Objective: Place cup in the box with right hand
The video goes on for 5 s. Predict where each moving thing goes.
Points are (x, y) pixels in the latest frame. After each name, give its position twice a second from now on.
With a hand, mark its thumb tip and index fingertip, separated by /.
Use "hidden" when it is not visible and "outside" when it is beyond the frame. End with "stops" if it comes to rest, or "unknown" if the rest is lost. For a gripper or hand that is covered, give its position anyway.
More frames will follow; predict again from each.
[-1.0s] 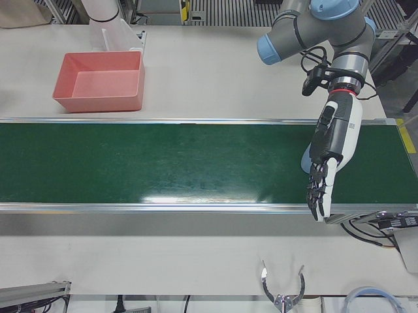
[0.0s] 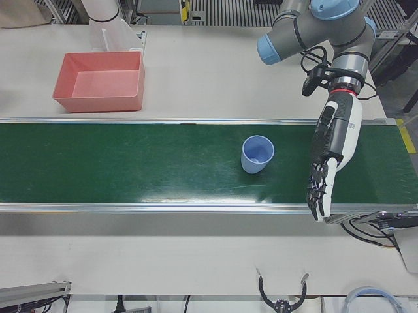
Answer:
blue plastic cup: (257, 154) (223, 154) (180, 154) (136, 153) (95, 153) (63, 154) (32, 154) (1, 155) hidden hidden hidden

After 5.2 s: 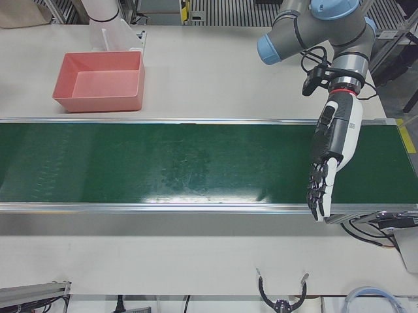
blue plastic cup: hidden hidden hidden hidden hidden (64, 46) (72, 45) (108, 78) (123, 93) stops
left robot hand: outside outside outside outside outside (73, 25)/(80, 51) (75, 18)/(85, 52) (56, 13)/(62, 52) outside outside outside

